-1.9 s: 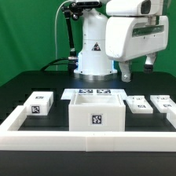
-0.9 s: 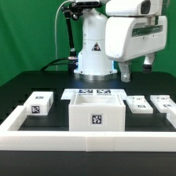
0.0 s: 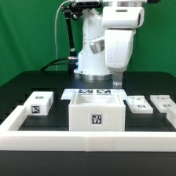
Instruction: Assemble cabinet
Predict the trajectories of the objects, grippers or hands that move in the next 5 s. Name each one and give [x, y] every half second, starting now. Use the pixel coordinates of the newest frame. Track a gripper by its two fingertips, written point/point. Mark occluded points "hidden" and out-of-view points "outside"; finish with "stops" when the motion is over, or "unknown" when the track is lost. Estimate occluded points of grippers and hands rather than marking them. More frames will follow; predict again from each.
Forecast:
white cabinet body: [97, 112] [97, 112] [97, 112] [97, 112] [97, 112] [97, 112] [97, 112] [97, 112] [97, 112] [102, 114] [115, 117]
gripper: [118, 86]/[124, 78] [117, 89]/[119, 80] [115, 92]/[110, 83] [110, 95]/[107, 86] [108, 98]/[106, 89] [108, 101]/[106, 91] [108, 105]/[106, 95] [107, 101]/[107, 99] [107, 100]/[107, 99] [112, 102]/[112, 101] [124, 105]/[124, 104]

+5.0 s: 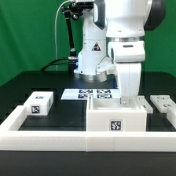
white cabinet body: [115, 117] [130, 119] [141, 120] [150, 120] stops
gripper: [124, 105]/[124, 104] [134, 107]/[134, 106] [151, 108]/[151, 108] [157, 109]/[156, 108] [158, 112]/[153, 105] [159, 114]/[151, 103] [155, 93]/[148, 85] [155, 93]/[149, 85] [161, 93]/[156, 84] [164, 95]/[159, 87] [167, 102]/[163, 93]

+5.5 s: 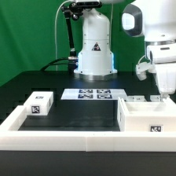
white cabinet door: [164, 104] [165, 104] [163, 99] [158, 95] [154, 93] [150, 92] stops
gripper: [165, 102]/[163, 96] [164, 100]/[164, 99] [163, 99]/[163, 98] [154, 84]/[153, 83] [147, 83]/[147, 82] [149, 87]/[148, 86] stops

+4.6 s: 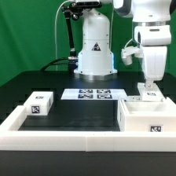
white cabinet door: [150, 93] [151, 92] [152, 93] [153, 94] [154, 97] [156, 99] [156, 100] [159, 105] [161, 107] stops
gripper: [149, 88]/[149, 87] [150, 87]/[149, 86] [151, 88]/[150, 87] [151, 89]/[151, 88] [151, 89]/[151, 89] [154, 94]/[154, 93] [154, 95]/[154, 94] [156, 99]/[156, 98] [158, 104]/[158, 103] [158, 105]/[157, 103] [160, 110]/[156, 99]

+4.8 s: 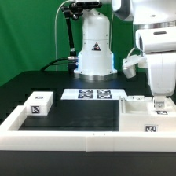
gripper: [159, 107]/[156, 101] [160, 110]/[155, 98] [160, 110]/[155, 98] [158, 100]/[154, 89] [150, 89]/[146, 81] [149, 90]/[146, 82] [141, 92]/[139, 84] [140, 93]/[138, 85] [138, 97]/[137, 88] [140, 103]/[138, 93] [139, 103]/[138, 98]

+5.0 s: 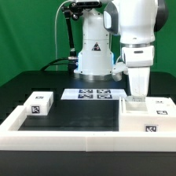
white cabinet door: [139, 105] [139, 104] [135, 101] [133, 97] [134, 92] [134, 91] [133, 91] [133, 92] [134, 93] stops
gripper: [139, 103]/[138, 98] [139, 102]/[139, 101] [135, 100]/[135, 99] [133, 96]/[134, 95] [134, 88]/[134, 87] [134, 88]/[134, 88] [132, 88]/[133, 87] [134, 89]/[134, 89] stops

